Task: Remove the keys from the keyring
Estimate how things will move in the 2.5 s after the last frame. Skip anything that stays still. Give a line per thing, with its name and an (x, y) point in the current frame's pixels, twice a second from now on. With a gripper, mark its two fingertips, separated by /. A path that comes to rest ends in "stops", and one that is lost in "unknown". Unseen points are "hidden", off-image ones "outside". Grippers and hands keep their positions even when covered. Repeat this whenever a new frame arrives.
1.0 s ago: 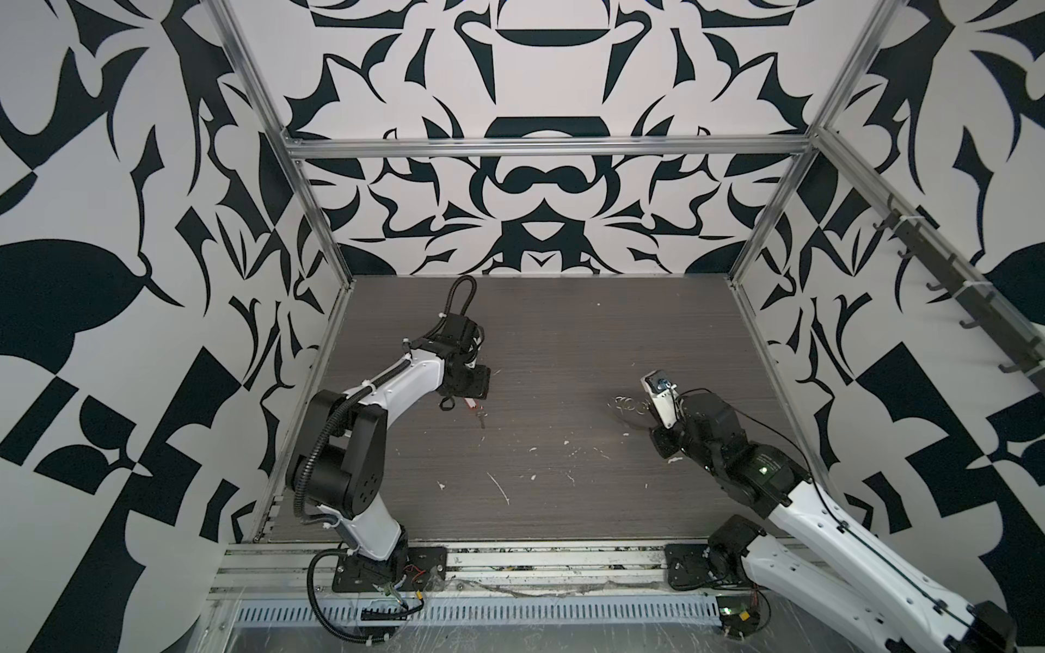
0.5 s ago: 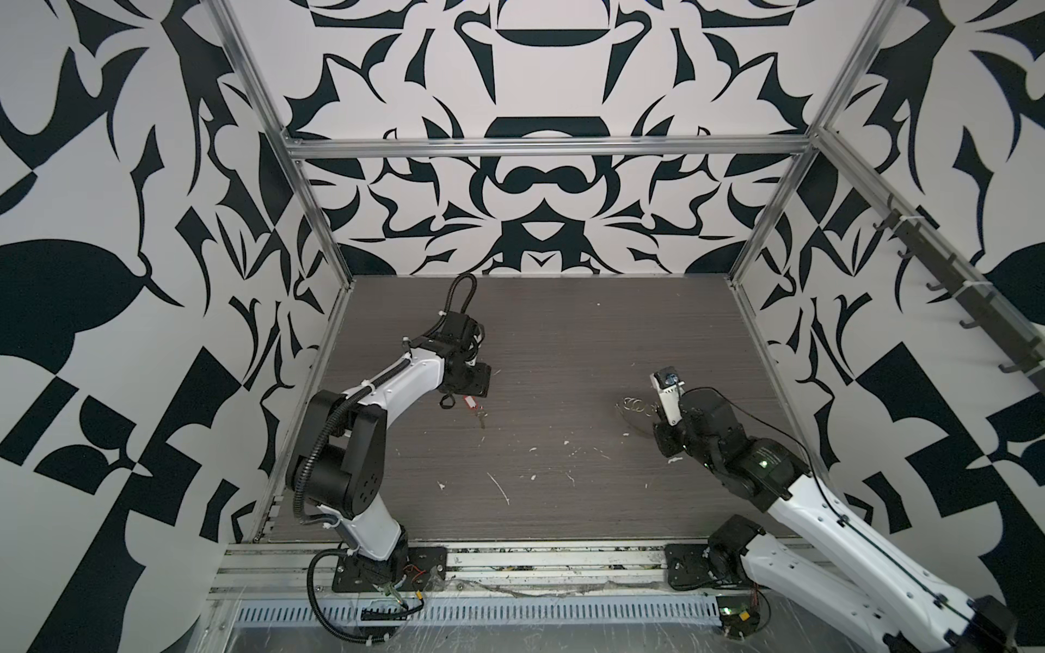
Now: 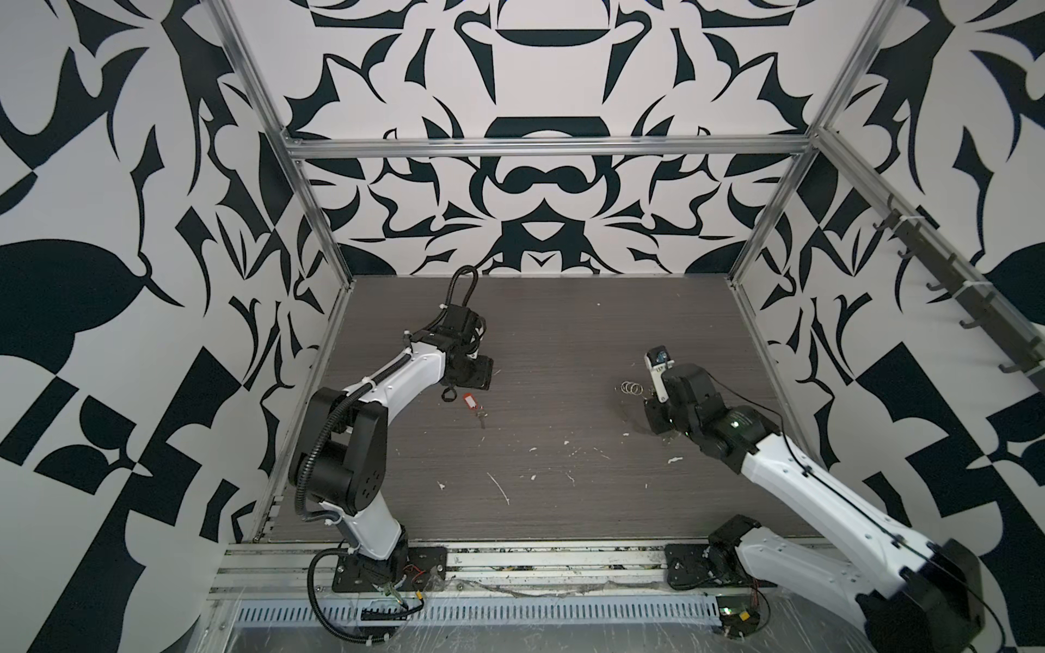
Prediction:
left gripper: (487, 389)/(457, 385) (473, 375)/(441, 374) (460, 362)/(426, 363) (442, 353)/(405, 356) (414, 360)/(373, 365) (413, 364)/(371, 367)
right gripper: (647, 406)/(655, 400) (651, 401)/(661, 395) (655, 395)/(666, 391) (659, 390)/(677, 387) (662, 384)/(704, 386) (663, 371)/(710, 374)

